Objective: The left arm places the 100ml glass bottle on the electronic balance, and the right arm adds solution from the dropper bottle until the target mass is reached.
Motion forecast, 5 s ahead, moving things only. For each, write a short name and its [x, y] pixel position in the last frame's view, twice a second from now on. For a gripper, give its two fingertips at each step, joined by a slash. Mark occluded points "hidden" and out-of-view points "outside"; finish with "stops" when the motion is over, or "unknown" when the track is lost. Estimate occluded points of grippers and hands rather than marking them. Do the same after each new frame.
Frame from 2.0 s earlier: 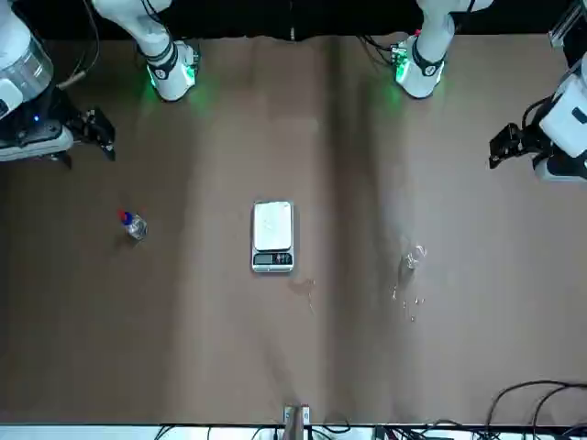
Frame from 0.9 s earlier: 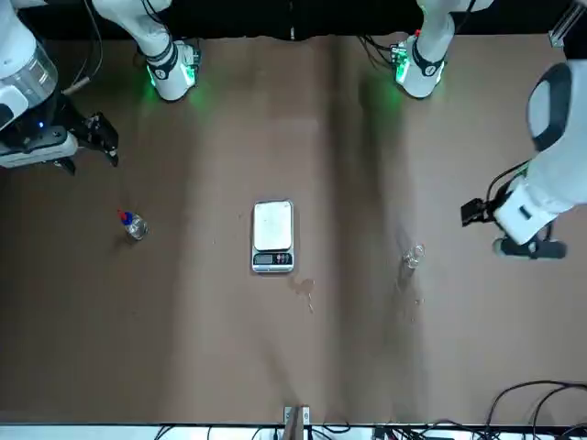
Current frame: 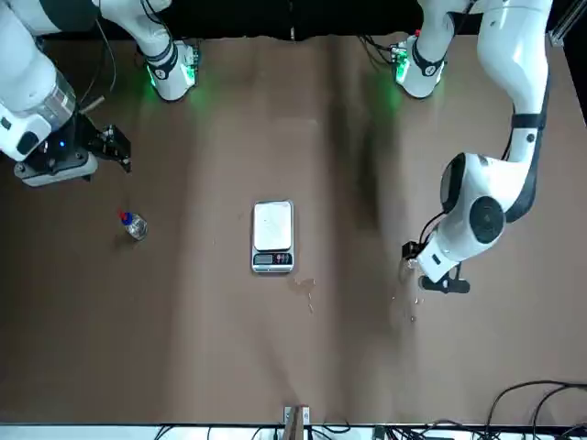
clear glass bottle: [414, 258] [414, 258] [414, 258] [414, 258] [414, 258] [414, 258] hidden hidden hidden [294, 227] [278, 226]
left gripper: [129, 171]/[90, 180] [125, 182]/[93, 189] [118, 203]/[93, 208] [122, 208]/[99, 213] [123, 210]/[106, 217] [126, 210]/[114, 218] [126, 210]/[119, 217] stops
right gripper: [405, 258]/[429, 267] [405, 261]/[427, 268] [405, 258]/[427, 267] [406, 256]/[424, 264] [408, 255]/[423, 262] [402, 251]/[416, 258] [382, 239]/[396, 246] [352, 232]/[367, 237] [319, 226]/[334, 230] [288, 221]/[303, 222] [272, 220]/[287, 221]

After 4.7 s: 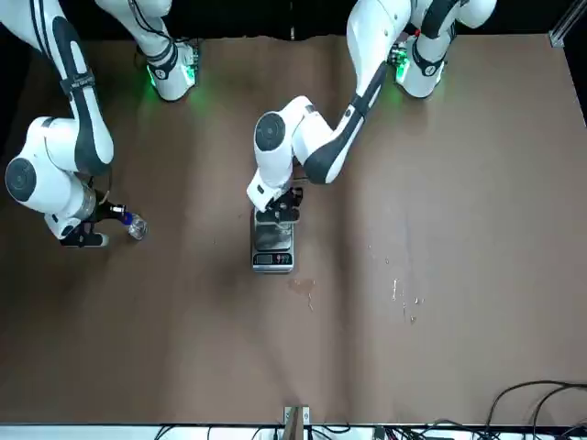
clear glass bottle: [282, 225] [276, 227] [270, 228] stops
dropper with red bulb: [127, 220] [127, 220] [127, 220] [127, 221] [127, 220] [123, 218] [119, 216] [116, 214] [114, 214] [124, 214] [139, 213]
left gripper: [126, 213]/[123, 219] [126, 213]/[123, 220] [125, 214]/[123, 220] [124, 214]/[121, 221] [124, 213]/[121, 220] [120, 212]/[117, 218] [115, 210]/[113, 217] [111, 209]/[109, 215] [109, 207]/[107, 214] [118, 206]/[116, 213] [132, 205]/[131, 211]
right gripper: [275, 219]/[290, 220] [269, 222]/[284, 222] [263, 224]/[279, 224] [261, 223]/[285, 223] [273, 216]/[303, 217] [336, 212]/[369, 216] [399, 209]/[435, 214] [450, 205]/[488, 211] [476, 202]/[515, 205] [483, 200]/[523, 203] [483, 200]/[523, 203]

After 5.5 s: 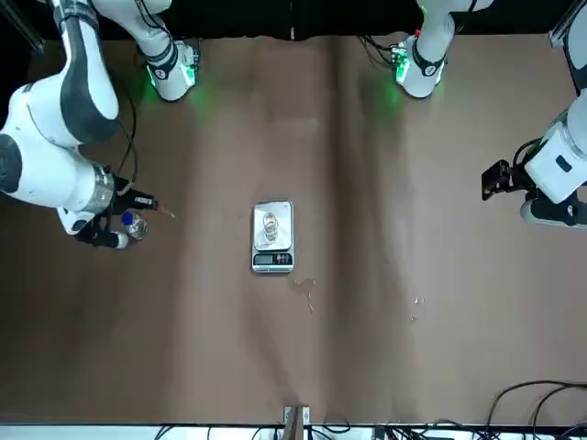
dropper with red bulb: [162, 209] [184, 207] [205, 205] [226, 204] [244, 207] [258, 209] [260, 211] stops
left gripper: [157, 202]/[155, 209] [177, 199]/[175, 206] [198, 195]/[196, 202] [219, 193]/[216, 199] [238, 197]/[236, 203] [254, 200]/[252, 207] [256, 202]/[254, 208] [258, 203]/[256, 209] stops

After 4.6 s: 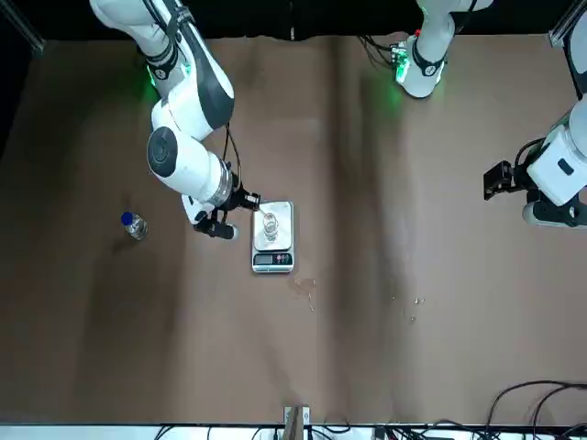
dropper with red bulb: [262, 213] [261, 215] [258, 215] [255, 214] [208, 223] [148, 232] [108, 233] [111, 226] [114, 218] stops
left gripper: [260, 204]/[257, 210] [257, 207]/[254, 212] [253, 205]/[250, 211] [249, 203]/[246, 209] [202, 213]/[199, 220] [140, 222]/[137, 230] [100, 224]/[97, 231] [103, 217]/[101, 225] [107, 211]/[104, 218] stops

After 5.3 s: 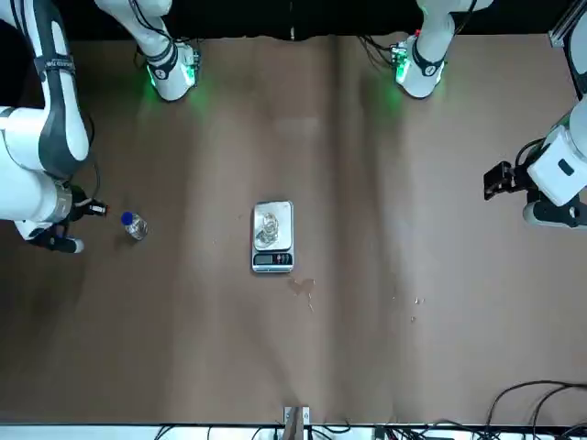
dropper with red bulb: [115, 215] [116, 215] [118, 216] [120, 217] [120, 217] [120, 217] [121, 217] [122, 217] [126, 218] stops
left gripper: [108, 209]/[105, 216] [110, 210]/[107, 216] [112, 210]/[109, 217] [115, 211]/[112, 217] [116, 212]/[113, 218] [116, 212]/[113, 218] [116, 212]/[114, 218] [118, 212]/[116, 218] [119, 211]/[117, 219] [113, 210]/[111, 219] [98, 199]/[78, 205]

